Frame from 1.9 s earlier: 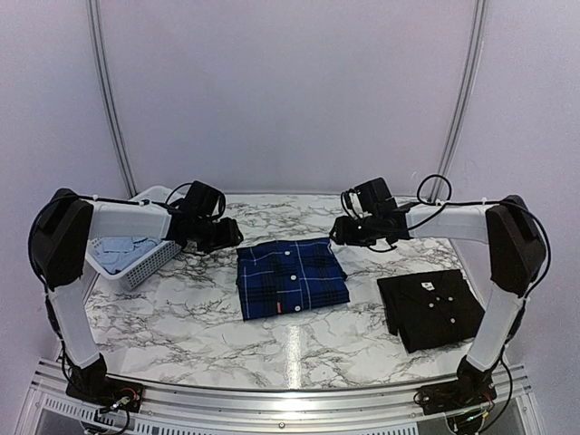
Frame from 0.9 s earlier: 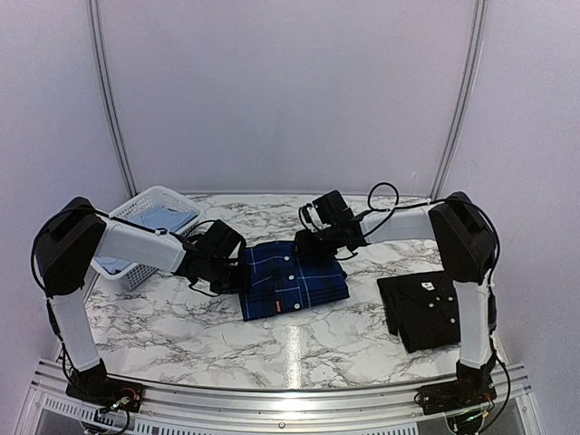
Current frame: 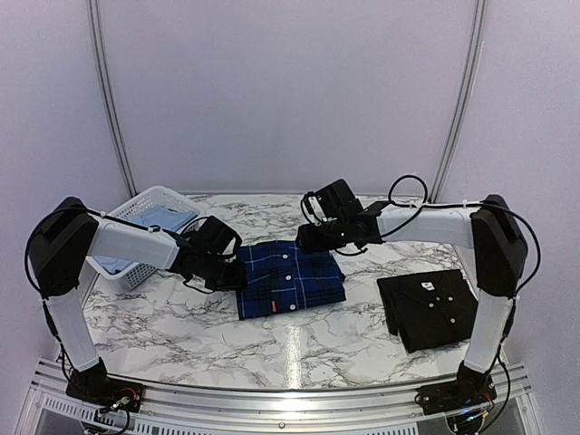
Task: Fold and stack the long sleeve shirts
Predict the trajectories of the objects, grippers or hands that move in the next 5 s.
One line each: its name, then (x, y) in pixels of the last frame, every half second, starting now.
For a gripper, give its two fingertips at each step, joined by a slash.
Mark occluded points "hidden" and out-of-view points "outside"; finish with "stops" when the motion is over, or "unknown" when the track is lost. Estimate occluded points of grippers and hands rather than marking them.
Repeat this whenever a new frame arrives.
blue plaid shirt: (289, 278) (289, 279) (289, 279) (289, 279) (289, 279) (284, 278) (278, 278) (274, 277) (241, 259) (239, 252) (253, 258)
robot's left gripper: (244, 284)/(246, 284) (234, 272)/(240, 271) (222, 289)/(238, 284) (228, 293)/(243, 286) (242, 291)/(248, 289) (238, 288)/(239, 288) (232, 284)/(232, 284) (229, 279)/(229, 279) (230, 233)/(231, 233) (264, 227)/(264, 227) (282, 227)/(282, 226)
robot's right gripper: (297, 244)/(314, 241) (276, 304)/(296, 297) (280, 294)/(305, 287) (320, 311)/(339, 306) (318, 307)/(338, 304) (328, 280)/(346, 279) (321, 278)/(332, 277) (320, 282)/(321, 282) (270, 282)/(270, 282) (224, 279)/(230, 281) (260, 281)/(273, 285)

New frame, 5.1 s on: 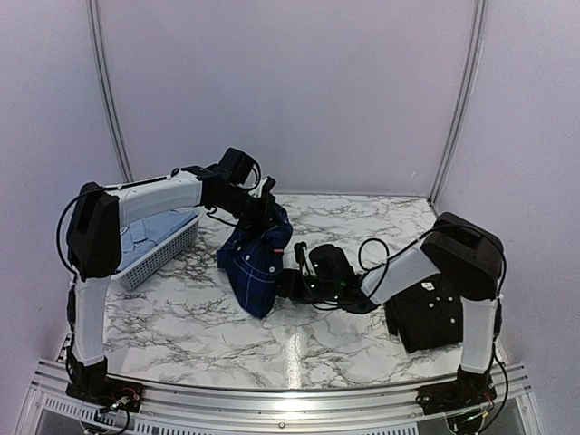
blue plaid shirt: (256, 260) (295, 269) (303, 270) (303, 270) (306, 269) (293, 262) (289, 268) (294, 275) stops
robot's left gripper: (284, 227)/(284, 227) (328, 253)/(340, 249) (282, 214)/(305, 206) (245, 278)/(268, 268) (274, 284)/(287, 277) (266, 250)/(268, 249) (233, 252)/(258, 245) (231, 262)/(248, 258) (226, 262)/(237, 259) (234, 267)/(245, 264) (245, 268)/(245, 268)
robot's right gripper: (269, 282)/(284, 287) (337, 252)/(359, 261) (342, 244)/(367, 249) (328, 253)/(349, 254) (325, 261)/(339, 262) (315, 249)/(315, 249) (342, 268)/(352, 269) (324, 263)/(338, 263) (326, 308)/(335, 307) (327, 270)/(340, 271) (342, 273)/(355, 275)

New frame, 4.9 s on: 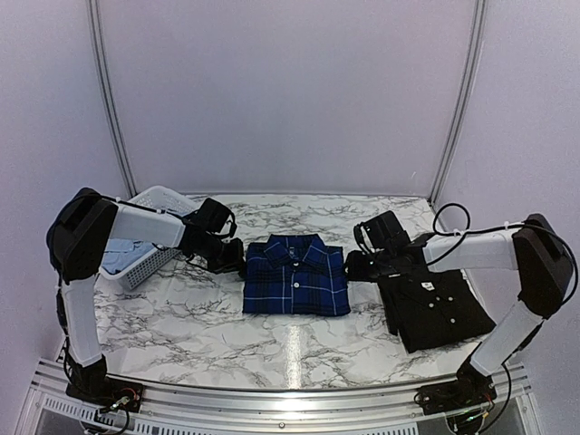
blue plaid shirt: (295, 275) (299, 281) (300, 285) (301, 285) (301, 285) (304, 279) (308, 276) (311, 282) (310, 286) (306, 287) (291, 290)
robot's left gripper: (245, 267)/(245, 267) (250, 262)/(250, 262) (245, 280)/(245, 280) (246, 288)/(246, 288) (249, 288)/(249, 288) (253, 288)/(253, 288) (263, 294)/(263, 294) (260, 306)/(269, 303) (251, 294)/(261, 289) (273, 294)/(277, 293) (238, 291)/(240, 289)
robot's right gripper: (343, 270)/(355, 271) (343, 285)/(355, 286) (299, 248)/(316, 246) (260, 252)/(276, 248) (266, 255)/(266, 255) (277, 232)/(277, 232) (282, 229)/(282, 229) (275, 243)/(286, 241) (289, 231)/(305, 229) (322, 282)/(336, 279) (293, 293)/(309, 291)

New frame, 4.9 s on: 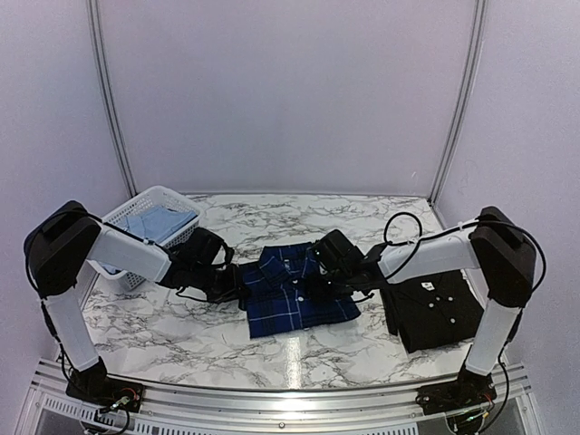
blue plaid shirt: (296, 290) (271, 291) stops
black button shirt: (433, 308) (433, 308) (433, 308) (433, 308) (433, 308) (431, 307) (413, 292) (395, 278) (378, 265) stops
robot's left gripper: (247, 293)/(249, 292) (221, 288)/(224, 287) (222, 278)/(227, 276) (211, 278)/(222, 274) (213, 278)/(223, 275) (213, 279)/(223, 275) (210, 279)/(221, 276) (207, 283)/(218, 279) (206, 283)/(218, 279) (205, 283)/(225, 277) (211, 290)/(233, 286)
robot's right gripper: (305, 292)/(321, 290) (289, 286)/(303, 285) (314, 323)/(323, 321) (359, 297)/(377, 296) (381, 306)/(404, 303) (385, 309)/(398, 307) (363, 285)/(363, 285) (333, 260)/(334, 260) (326, 248)/(338, 248) (310, 258)/(332, 257) (307, 282)/(327, 280)

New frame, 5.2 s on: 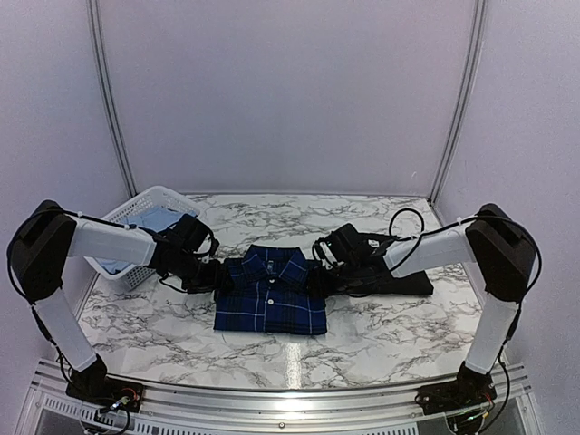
blue plaid shirt: (271, 291) (272, 289) (276, 280) (302, 268) (362, 250) (378, 250) (381, 256) stops
robot's left gripper: (212, 289)/(233, 286) (219, 290)/(233, 287) (232, 288)/(232, 288) (268, 243)/(268, 243) (333, 237)/(333, 237) (351, 237)/(351, 237) (333, 244)/(348, 238) (312, 252)/(326, 248) (295, 246)/(310, 243) (273, 249)/(289, 247) (247, 256)/(265, 254)
robot's right gripper: (304, 289)/(323, 288) (303, 288)/(314, 288) (301, 278)/(301, 278) (325, 249)/(325, 249) (392, 239)/(392, 239) (411, 239)/(411, 239) (406, 244)/(424, 245) (368, 239)/(394, 238) (359, 255)/(389, 252) (334, 301)/(368, 298) (331, 310)/(366, 310)

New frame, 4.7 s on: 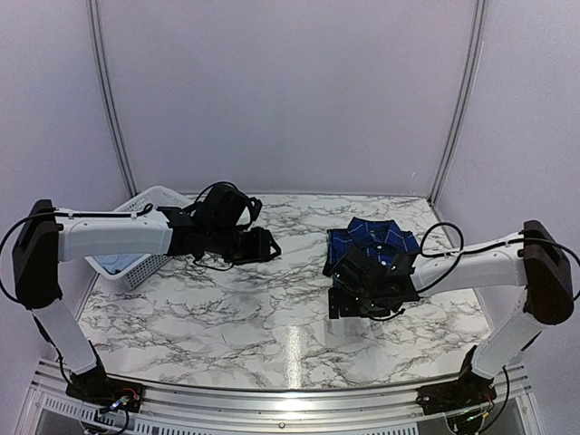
blue plaid shirt: (381, 256) (381, 256) (382, 242) (384, 235) (387, 228) (397, 226) (414, 224) stops
black button shirt: (378, 265) (378, 265) (381, 250) (383, 243) (386, 236) (396, 234) (412, 231) stops
robot's left gripper: (263, 254)/(279, 251) (236, 250)/(258, 246) (223, 246)/(254, 240) (215, 242)/(245, 236) (212, 238)/(242, 231) (209, 239)/(239, 231) (210, 240)/(239, 232) (212, 245)/(242, 237) (213, 237)/(244, 229) (209, 230)/(241, 223) (195, 214)/(228, 208)
robot's right gripper: (332, 307)/(367, 306) (330, 301)/(365, 303) (345, 276)/(377, 282) (333, 258)/(364, 265) (291, 237)/(321, 243) (319, 226)/(345, 234) (340, 222)/(365, 229) (347, 234)/(373, 240) (335, 228)/(361, 231) (331, 202)/(360, 205) (365, 195)/(394, 201)

